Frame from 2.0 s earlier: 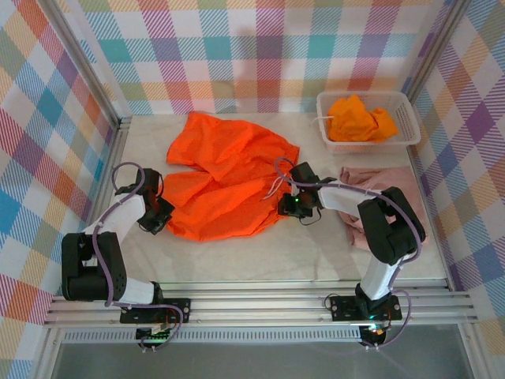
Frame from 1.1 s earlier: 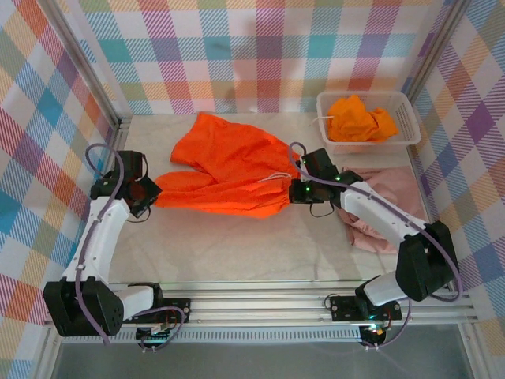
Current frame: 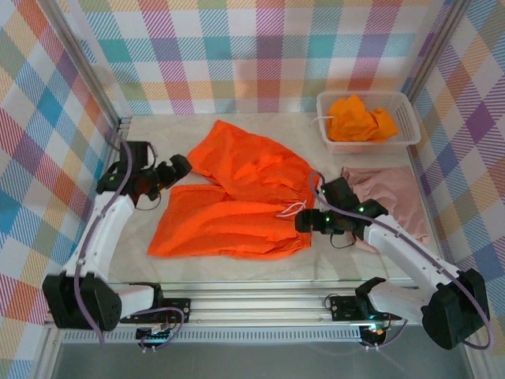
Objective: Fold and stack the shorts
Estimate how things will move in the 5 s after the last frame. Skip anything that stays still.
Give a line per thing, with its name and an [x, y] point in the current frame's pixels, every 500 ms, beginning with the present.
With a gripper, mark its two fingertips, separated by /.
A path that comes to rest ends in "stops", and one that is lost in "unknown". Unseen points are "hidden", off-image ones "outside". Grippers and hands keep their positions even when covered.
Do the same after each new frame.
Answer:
red-orange shorts: [237, 201] [237, 201] [238, 201] [233, 194] [233, 194] [233, 193] [234, 193] [238, 187] [243, 181] stops
robot's left gripper: [166, 185]/[188, 168] [199, 155]/[217, 138] [202, 165]/[218, 149] [184, 172]/[198, 155] [166, 154]/[180, 134] [170, 207]/[187, 185] [187, 220]/[204, 200] [187, 221]/[204, 200] [185, 222]/[203, 202] [171, 243]/[187, 219] [175, 255]/[188, 237]
robot's right gripper: [299, 224]/[320, 225] [279, 182]/[303, 186] [272, 172]/[294, 177] [268, 158]/[290, 163] [269, 142]/[290, 150] [277, 137]/[300, 143] [258, 164]/[279, 170] [247, 155]/[266, 164] [256, 140]/[274, 152] [263, 124]/[283, 135] [292, 167]/[315, 176]

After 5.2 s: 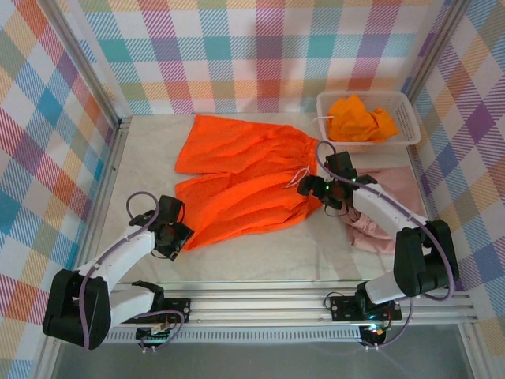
red-orange shorts: [245, 179] [245, 179] [241, 173] [234, 171] [219, 182] [225, 185] [230, 182] [236, 182] stops
robot's left gripper: [178, 251]/[188, 237] [183, 242]/[186, 238] [182, 236]/[182, 235] [149, 196]/[149, 196] [125, 161]/[125, 161] [156, 150]/[156, 150] [175, 129]/[176, 129] [175, 133]/[195, 115] [191, 177]/[207, 158] [188, 189]/[205, 170] [193, 173]/[212, 158]
robot's right gripper: [302, 190]/[323, 198] [310, 198]/[324, 206] [315, 202]/[315, 202] [311, 182]/[311, 183] [309, 181]/[309, 181] [310, 190]/[311, 190] [309, 180]/[312, 183] [304, 153]/[317, 172] [282, 151]/[296, 169] [286, 152]/[300, 170] [304, 165]/[324, 179]

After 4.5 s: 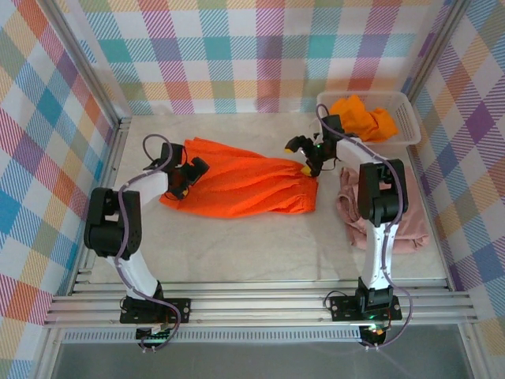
red-orange shorts: [236, 182] [236, 182] [236, 182] [235, 180] [239, 180] [252, 181] [268, 180] [275, 180] [278, 183] [281, 187] [281, 193]
robot's left gripper: [188, 189]/[205, 170] [193, 173]/[212, 158] [192, 183]/[212, 169] [192, 184]/[212, 171] [190, 182]/[210, 169] [192, 184]/[212, 171] [210, 192]/[228, 179] [219, 189]/[237, 176] [225, 180]/[244, 168] [233, 206]/[253, 196] [255, 213]/[276, 204]
robot's right gripper: [286, 152]/[300, 169] [304, 164]/[324, 178] [305, 189]/[322, 199] [303, 192]/[312, 196] [310, 192]/[311, 192] [321, 167]/[322, 167] [329, 152]/[330, 152] [330, 152]/[331, 152] [330, 153]/[331, 153] [331, 152]/[333, 152] [324, 155]/[325, 154]

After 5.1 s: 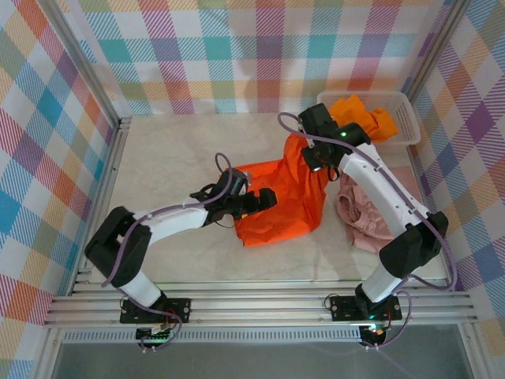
red-orange shorts: [281, 194] [272, 200] [267, 202] [267, 202] [267, 202] [262, 208] [258, 210] [257, 211] [265, 205] [287, 198] [327, 193]
robot's left gripper: [252, 209]/[273, 200] [223, 219]/[245, 208] [207, 217]/[229, 204] [207, 193]/[225, 178] [259, 194]/[275, 179] [248, 214]/[267, 203] [241, 217]/[260, 207] [240, 217]/[260, 207] [233, 209]/[253, 199] stops
robot's right gripper: [319, 156]/[321, 155] [288, 166]/[289, 165] [252, 192]/[260, 188] [248, 170]/[273, 172] [303, 170]/[325, 182] [296, 176]/[316, 186] [275, 198]/[294, 204] [277, 207]/[286, 210] [284, 205]/[285, 205] [304, 186]/[306, 186] [336, 179]/[337, 178]

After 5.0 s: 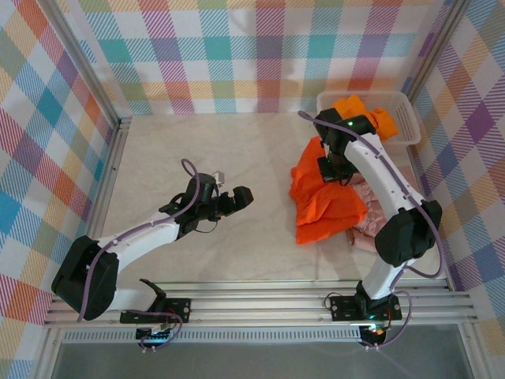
red-orange shorts: [327, 193] [355, 192] [371, 198] [373, 207] stops
light orange shorts: [359, 122] [359, 122] [359, 122] [359, 122] [359, 122] [358, 122] [357, 122] [305, 120] [241, 118] [234, 144] [226, 169]
robot's left gripper: [231, 206]/[250, 196] [231, 206]/[251, 196] [233, 204]/[253, 193] [234, 199]/[254, 189] [233, 198]/[253, 188] [231, 195]/[251, 186] [228, 193]/[250, 186] [227, 191]/[248, 184] [204, 183]/[226, 175] [193, 194]/[216, 182] [170, 182]/[186, 161]
robot's right gripper: [336, 179]/[338, 178] [361, 173]/[363, 172] [392, 180]/[396, 180] [385, 172]/[419, 175] [343, 123]/[371, 130] [348, 120]/[373, 126] [351, 122]/[352, 122] [333, 71]/[333, 71] [267, 96]/[276, 95] [258, 172]/[277, 168] [234, 215]/[250, 207]

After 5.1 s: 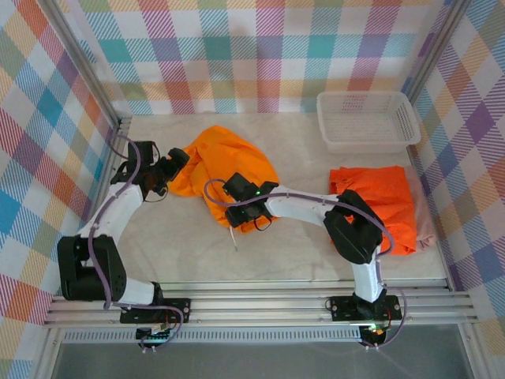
light orange shorts: [224, 174] [224, 174] [224, 174] [224, 174] [211, 173] [198, 171] [193, 174] [215, 189] [219, 184] [222, 179] [222, 179]
robot's left gripper: [170, 180]/[185, 160] [175, 161]/[189, 143] [170, 167]/[183, 151] [177, 159]/[180, 156] [157, 113]/[157, 113] [113, 70]/[114, 69] [97, 66]/[97, 66] [161, 122]/[161, 122] [176, 101]/[176, 101] [172, 106]/[187, 92] [162, 149]/[180, 130]
robot's right gripper: [234, 217]/[248, 209] [247, 212]/[247, 211] [255, 197]/[255, 197] [256, 197]/[256, 196] [269, 172]/[269, 172] [259, 149]/[260, 149] [264, 154]/[264, 153] [285, 158]/[286, 158] [292, 145]/[292, 145] [280, 126]/[297, 132] [249, 178]/[271, 180]

